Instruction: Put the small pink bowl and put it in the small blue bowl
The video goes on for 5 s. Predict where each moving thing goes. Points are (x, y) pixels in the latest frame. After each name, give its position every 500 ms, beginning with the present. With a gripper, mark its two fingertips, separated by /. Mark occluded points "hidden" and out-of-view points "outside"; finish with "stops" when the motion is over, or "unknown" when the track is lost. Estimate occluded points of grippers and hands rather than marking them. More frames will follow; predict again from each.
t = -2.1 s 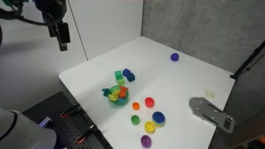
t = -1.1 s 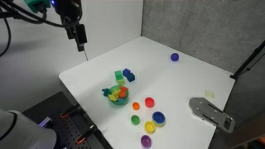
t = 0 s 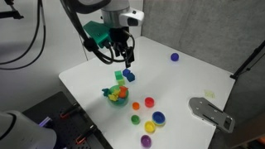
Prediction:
small pink bowl: (149, 102) (149, 102) (149, 102) (149, 102) (149, 102) (149, 102) (149, 102) (150, 102) (151, 102) (152, 102) (160, 102)
gripper: (128, 68)/(118, 58) (140, 81)/(131, 70) (146, 91)/(138, 81) (148, 93)/(139, 83) (149, 99)/(142, 89) (152, 106)/(147, 95) (150, 108)/(150, 97) (150, 112)/(150, 101) (149, 112)/(149, 105) (151, 107)/(151, 106) (160, 106)/(160, 105)

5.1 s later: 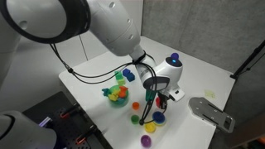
small pink bowl: (161, 102) (161, 115) (161, 118) (160, 118) stops
gripper: (160, 108)/(160, 106) (161, 119)/(161, 118) (160, 122)/(160, 121) (159, 122)/(159, 120) (160, 120)/(160, 118) (159, 120)/(159, 119) (160, 123)/(159, 116) (160, 117)/(158, 103) (153, 103)/(149, 90) (143, 90)/(139, 80) (130, 79)/(125, 69)

